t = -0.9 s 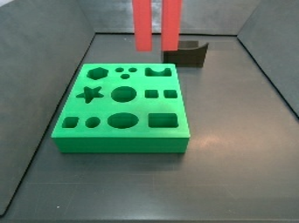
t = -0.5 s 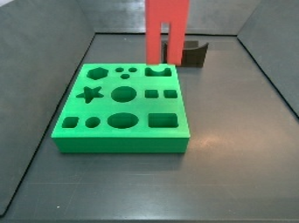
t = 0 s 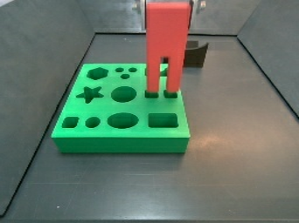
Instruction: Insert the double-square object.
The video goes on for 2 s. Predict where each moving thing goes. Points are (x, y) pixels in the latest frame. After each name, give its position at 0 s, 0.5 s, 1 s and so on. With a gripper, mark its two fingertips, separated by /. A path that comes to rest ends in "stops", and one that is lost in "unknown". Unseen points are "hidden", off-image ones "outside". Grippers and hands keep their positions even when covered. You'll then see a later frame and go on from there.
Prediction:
red double-square peg: (166, 42) (164, 50) (163, 50) stops
robot gripper: (144, 29)/(190, 29) (143, 37)/(187, 38) (141, 37)/(186, 38) (139, 37)/(184, 37) (138, 37)/(183, 37)

